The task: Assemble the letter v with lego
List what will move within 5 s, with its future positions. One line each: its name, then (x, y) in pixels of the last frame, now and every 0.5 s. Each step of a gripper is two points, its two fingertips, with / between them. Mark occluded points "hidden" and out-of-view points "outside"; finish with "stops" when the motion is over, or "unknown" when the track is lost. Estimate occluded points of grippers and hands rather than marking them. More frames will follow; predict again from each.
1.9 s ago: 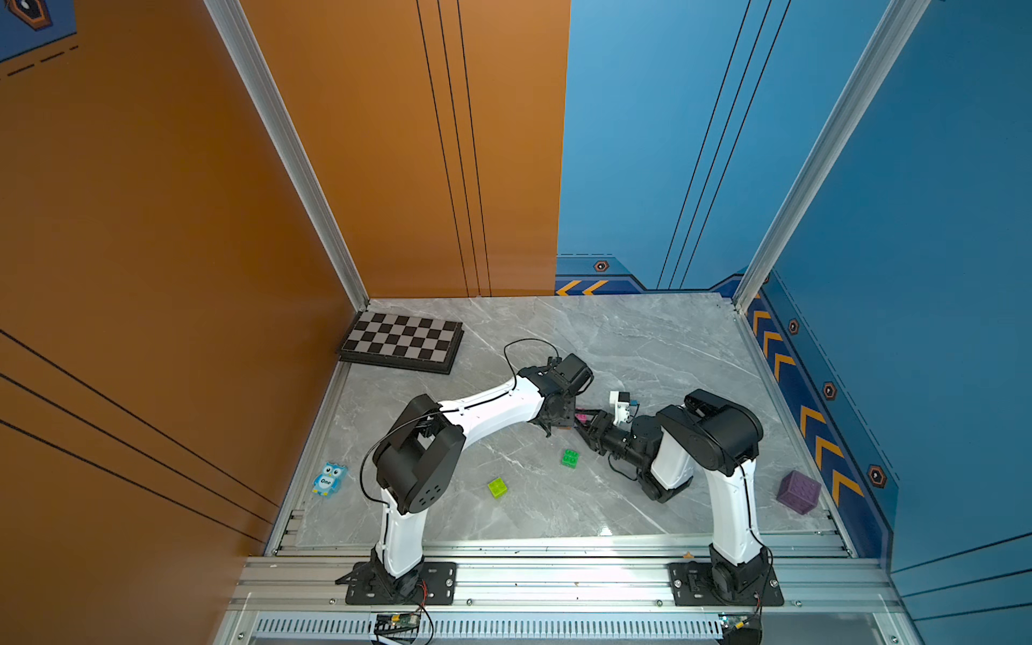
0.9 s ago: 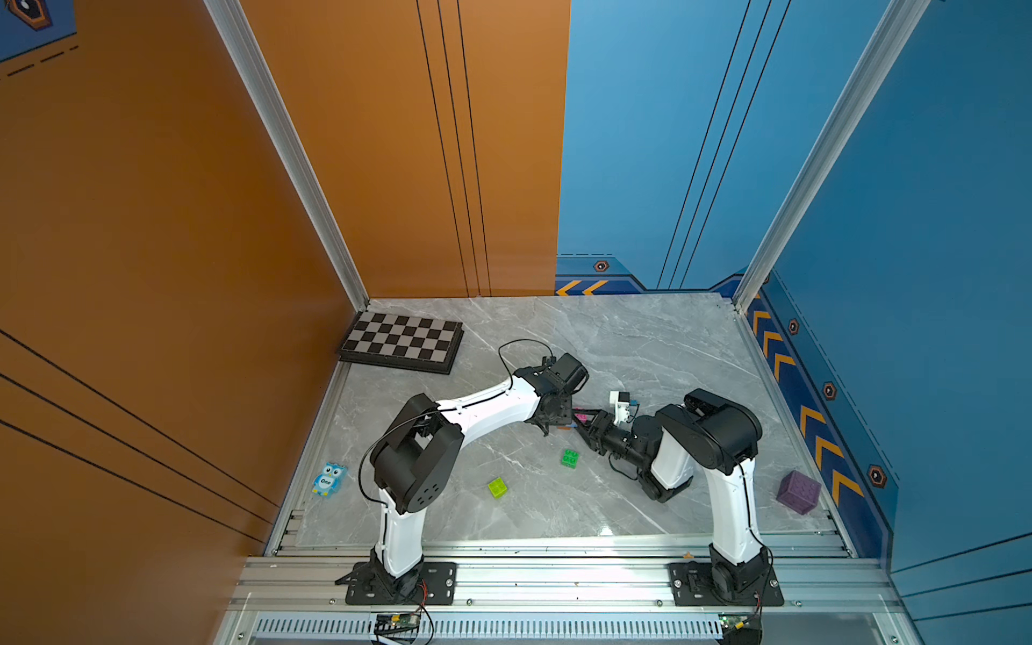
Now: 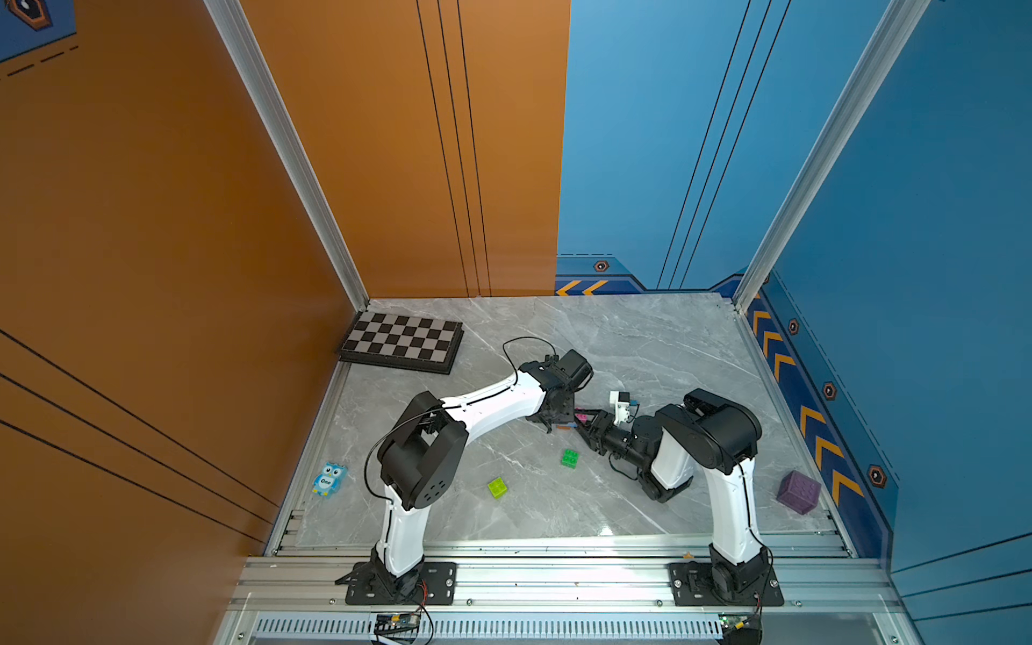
robot's left gripper: (545, 413)/(559, 414) (526, 408)/(566, 406) (519, 428)/(544, 409) (539, 427)/(553, 403) (554, 425)/(560, 405) (554, 424)/(559, 409) (556, 421)/(560, 410) (555, 424)/(561, 408) (553, 422)/(559, 400) (532, 424)/(542, 402) (517, 431)/(535, 409)
robot's right gripper: (571, 414)/(573, 422) (571, 414)/(573, 422) (570, 414)/(573, 422) (570, 414)/(573, 422) (571, 414)/(573, 422) (571, 414)/(573, 422) (571, 413)/(574, 422) (571, 413)/(574, 422) (571, 400)/(578, 418) (596, 420)/(621, 436) (589, 459)/(625, 464)

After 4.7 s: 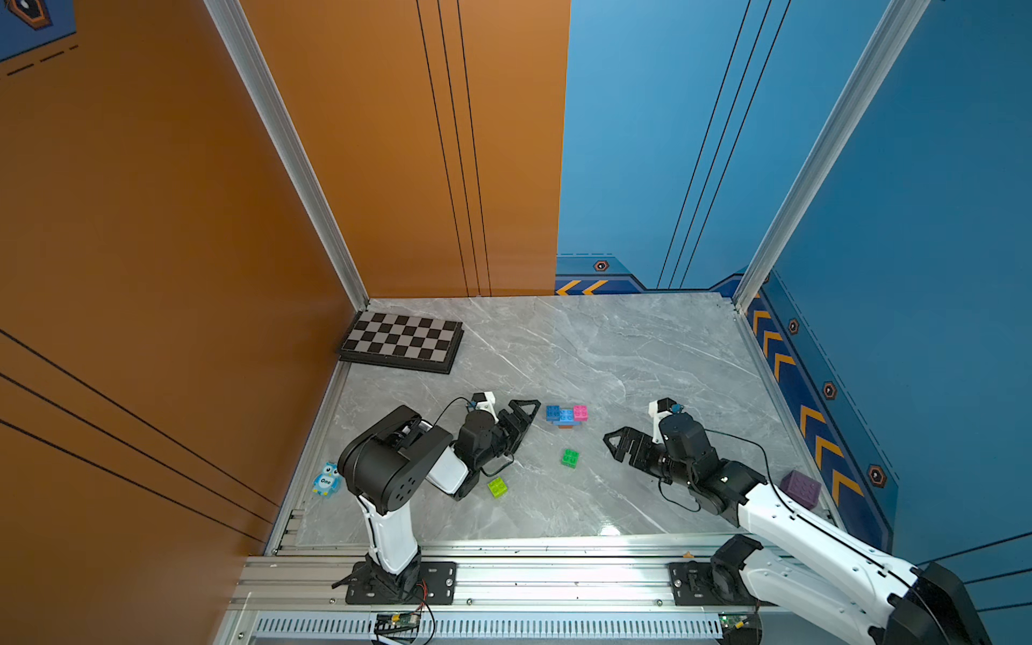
blue, pink and orange lego assembly: (566, 416) (566, 416) (566, 416) (566, 416) (566, 416) (564, 418) (560, 422) (557, 427) (554, 426) stops
robot's left gripper: (527, 426)/(539, 404) (506, 424)/(528, 402) (499, 433)/(528, 414) (493, 434)/(521, 414) (487, 435)/(513, 414) (483, 436)/(509, 415) stops
robot's right gripper: (605, 439)/(635, 452) (576, 446)/(610, 447) (556, 461)/(590, 458) (562, 449)/(593, 443) (577, 435)/(595, 403) (570, 426)/(576, 396) (562, 423)/(564, 405) (550, 423)/(553, 413) (551, 441)/(559, 422) (554, 438)/(557, 429) (543, 442)/(547, 435)

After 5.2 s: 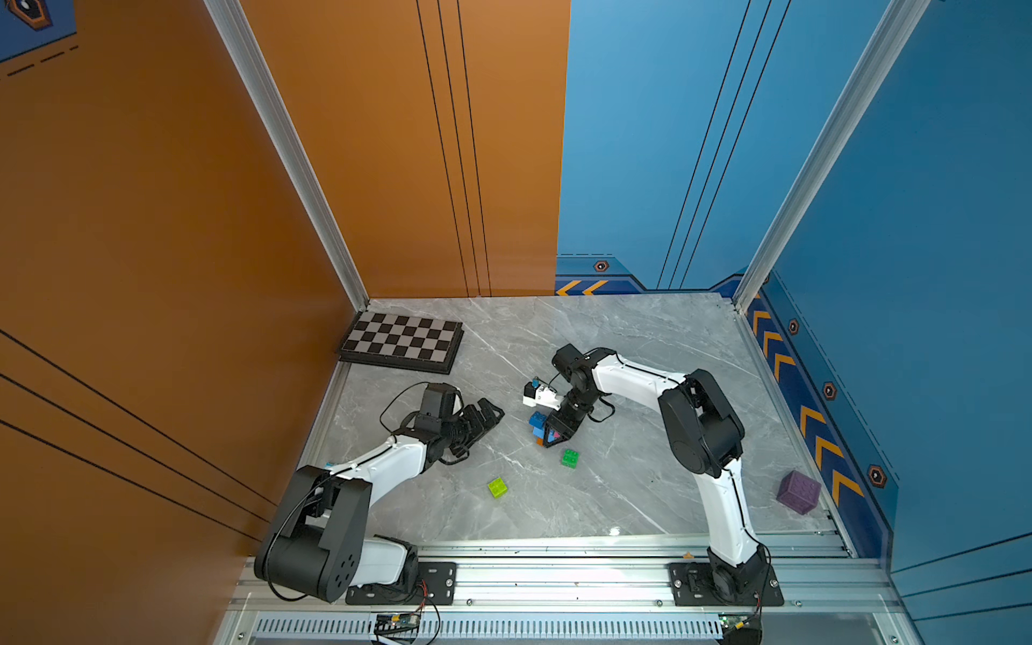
robot's right gripper: (545, 445)/(550, 438) (549, 441)/(557, 430) (557, 437)/(567, 422) (559, 434)/(570, 416) (544, 430)/(558, 410) (532, 427)/(548, 403) (560, 404)/(598, 393) (563, 468)/(591, 466) (560, 459)/(577, 460) (561, 456)/(576, 456) (568, 457)/(581, 454)

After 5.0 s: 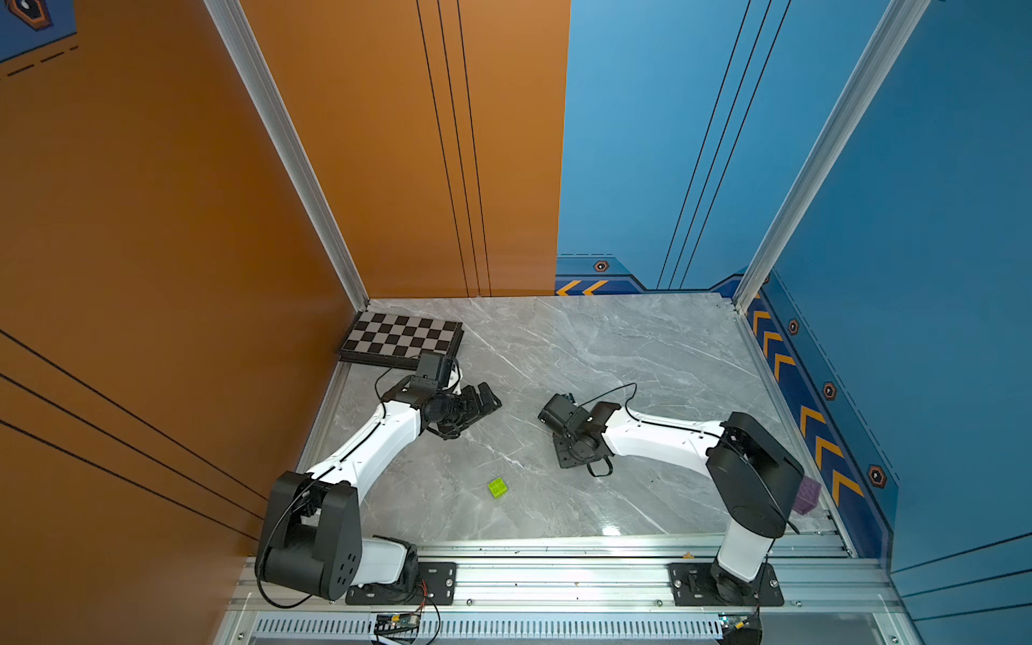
dark green lego brick: hidden (560, 398) (554, 397) (550, 397) hidden hidden hidden (524, 387) (524, 387) hidden hidden
robot's left gripper: (469, 423)/(500, 404) (510, 402)/(535, 387) (540, 410)/(561, 401) (551, 409)/(562, 404) (534, 398)/(541, 393) (519, 392)/(526, 386) (520, 393)/(532, 384) (490, 392)/(515, 371) (432, 417)/(462, 390) stops
robot's right gripper: (567, 455)/(580, 451) (560, 409)/(566, 400) (553, 408)/(556, 396) (553, 412)/(555, 400) (559, 416)/(573, 392) (589, 438)/(615, 421) (606, 443)/(634, 428) (567, 470)/(593, 448) (523, 437)/(547, 422) (517, 398)/(536, 384) (516, 394)/(528, 383)

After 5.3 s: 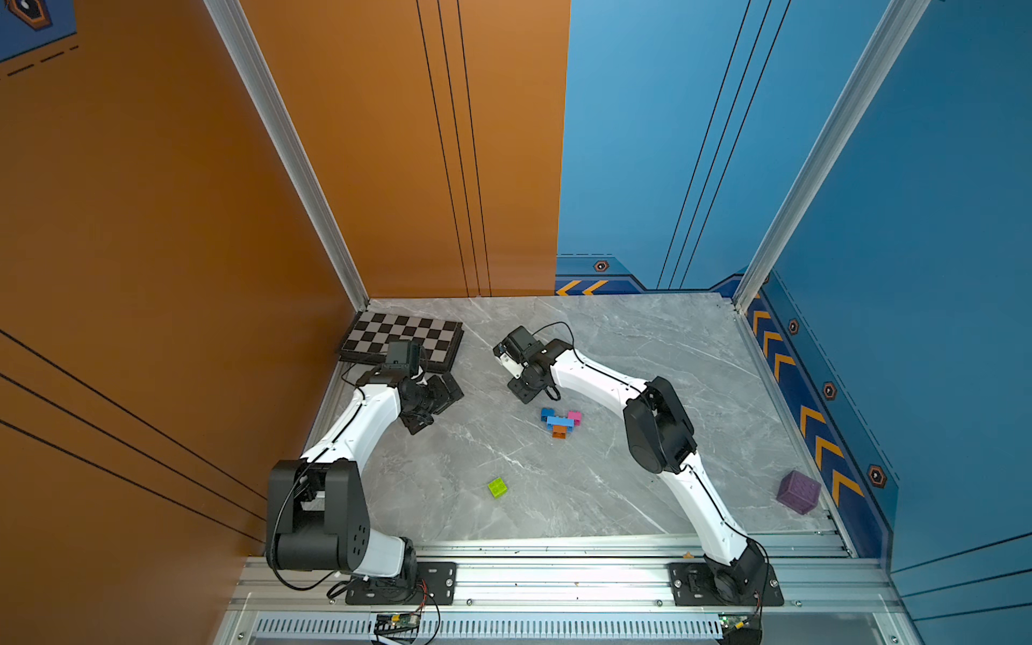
robot's left gripper: (431, 420)/(462, 395) (445, 421)/(476, 398) (501, 426)/(534, 414) (517, 426)/(549, 415) (525, 434)/(535, 432) (532, 443)/(539, 441) (532, 442)/(539, 440) (531, 441)/(538, 439) (536, 439)/(540, 438) (542, 435)/(546, 433) (543, 434)/(547, 433)
robot's right gripper: (521, 390)/(526, 385) (551, 386)/(556, 379) (590, 402)/(594, 395) (587, 403)/(591, 396) (586, 408)/(589, 401) (585, 412)/(588, 405) (583, 413)/(585, 405) (584, 423)/(588, 404) stops

